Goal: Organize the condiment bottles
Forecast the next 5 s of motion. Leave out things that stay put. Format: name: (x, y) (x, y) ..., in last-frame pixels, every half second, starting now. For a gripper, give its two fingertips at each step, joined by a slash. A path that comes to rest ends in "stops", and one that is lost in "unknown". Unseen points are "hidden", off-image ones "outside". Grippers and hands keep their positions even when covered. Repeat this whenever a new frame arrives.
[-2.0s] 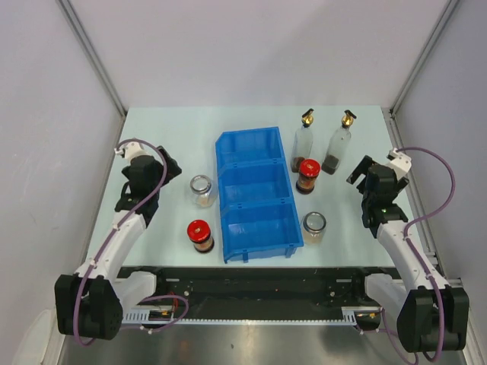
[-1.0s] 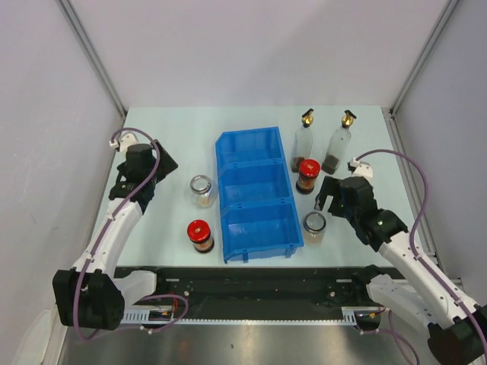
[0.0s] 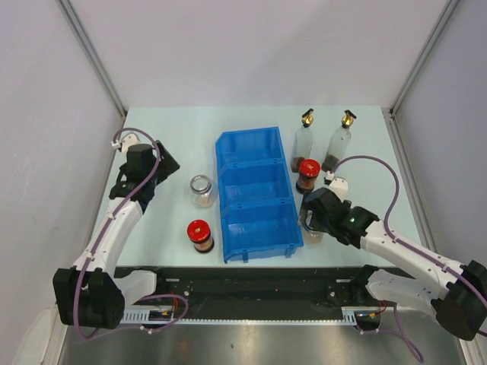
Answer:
clear jar with silver lid: (314, 227) (316, 228) (320, 224) (314, 208) (283, 219) (279, 222) (279, 226) stops
robot's left gripper: (152, 176)/(173, 161) (152, 176)/(173, 161) (154, 176)/(175, 161) (155, 171)/(176, 157) (157, 171)/(178, 158) (157, 172)/(178, 158) (157, 172)/(178, 158) (159, 173)/(180, 159) (162, 172)/(184, 161) (186, 183)/(211, 179) (187, 187)/(212, 184)
robot's right gripper: (301, 217)/(328, 222) (309, 219)/(330, 224) (314, 214)/(336, 219) (310, 194)/(333, 196) (273, 211)/(293, 203) (266, 215)/(287, 206) (269, 220)/(288, 213) (266, 219)/(285, 213) (264, 215)/(290, 208) (273, 204)/(300, 200) (280, 202)/(308, 199)

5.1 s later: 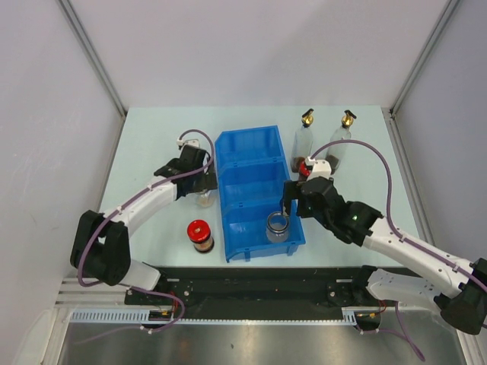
clear jar with silver lid: (203, 191) (199, 190) (205, 184) (231, 205) (245, 230) (247, 230) stops
robot's left gripper: (188, 188)/(212, 184) (189, 187)/(207, 184) (192, 173)/(212, 174) (218, 192)/(234, 205) (238, 216)/(249, 233) (244, 220)/(255, 235) (245, 222)/(257, 237) (246, 220)/(259, 235) (242, 217)/(259, 237) (224, 195)/(248, 211) (187, 202)/(216, 205)
robot's right gripper: (281, 202)/(309, 199) (286, 201)/(313, 199) (291, 197)/(319, 197) (298, 194)/(326, 196) (305, 194)/(333, 197) (307, 198)/(335, 201) stops

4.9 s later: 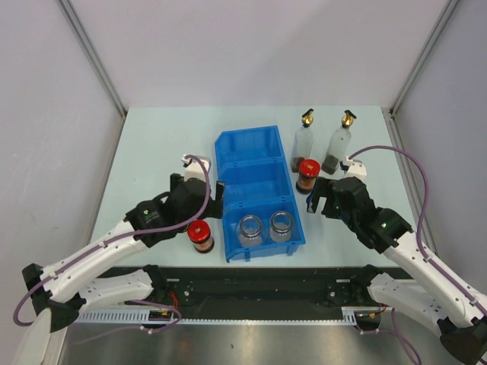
red-lidded sauce jar: (201, 236) (201, 236) (201, 236) (201, 236) (209, 207) (223, 179) (238, 179) (242, 184) stops
robot's left gripper: (192, 195)/(221, 200) (183, 220)/(211, 221) (187, 228)/(214, 229) (190, 231)/(210, 231) (200, 200)/(220, 205) (215, 167)/(235, 172) (233, 170)/(252, 175) (236, 175)/(254, 180) (235, 179)/(253, 183) (229, 174)/(255, 180) (211, 168)/(239, 172)
robot's right gripper: (308, 199)/(336, 202) (309, 202)/(336, 205) (308, 203)/(336, 207) (308, 203)/(336, 207) (309, 204)/(336, 208) (310, 203)/(338, 207) (311, 203)/(338, 207) (312, 202)/(338, 207) (311, 200)/(338, 205) (311, 199)/(338, 204) (305, 184)/(331, 187)

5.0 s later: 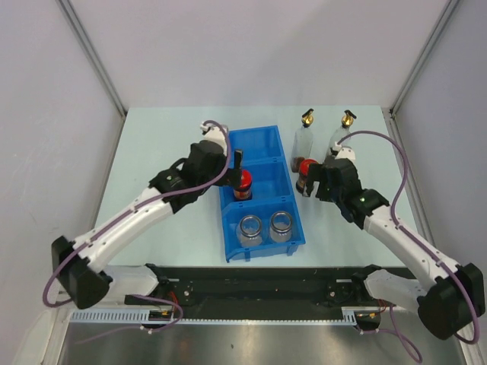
red-lidded sauce jar: (307, 176) (307, 176) (307, 176) (312, 178) (315, 168) (291, 169) (275, 175) (269, 181) stops
robot's left gripper: (213, 167)/(241, 172) (183, 189)/(211, 192) (184, 193)/(212, 197) stops
robot's right gripper: (305, 186)/(332, 189) (300, 171)/(326, 173) (299, 169)/(319, 170) (302, 169)/(322, 171) (310, 158)/(331, 160) (285, 162)/(305, 160) (265, 169)/(284, 165) (259, 178)/(277, 173) (258, 178)/(276, 172) (254, 169)/(279, 161) (266, 147)/(294, 141)

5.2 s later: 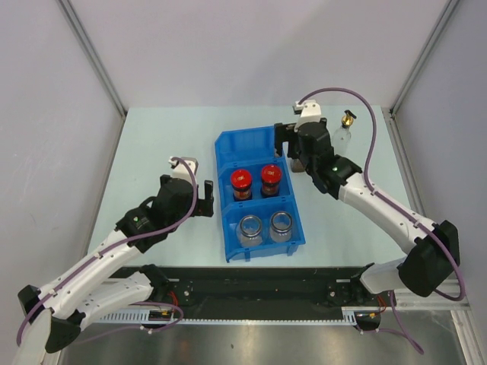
glass bottle with gold spout: (302, 144) (302, 144) (302, 144) (300, 143) (302, 136) (298, 125) (270, 114) (249, 120) (236, 133) stops
robot's right gripper: (277, 140)/(305, 136) (297, 130)/(323, 130) (298, 128)/(317, 129) (305, 125)/(311, 125) (303, 123)/(311, 123) (303, 107)/(311, 106) (276, 86)/(285, 85) (237, 103)/(245, 101) (231, 116)/(238, 114) stops

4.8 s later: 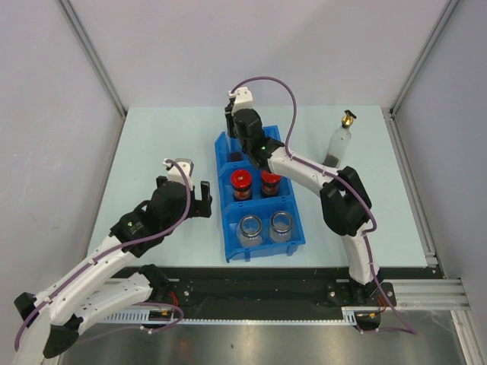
glass bottle with gold spout: (338, 146) (338, 146) (338, 146) (338, 146) (338, 146) (338, 146) (338, 146) (338, 146) (337, 145) (338, 142) (316, 116)
robot's right gripper: (230, 119)/(237, 117) (218, 119)/(244, 113) (223, 118)/(250, 112) (232, 113)/(261, 107) (302, 100)/(333, 105) (342, 126)/(370, 137) (338, 126)/(361, 134) (337, 121)/(355, 127) (342, 123)/(351, 126) (342, 122)/(353, 125) (321, 96)/(332, 98)

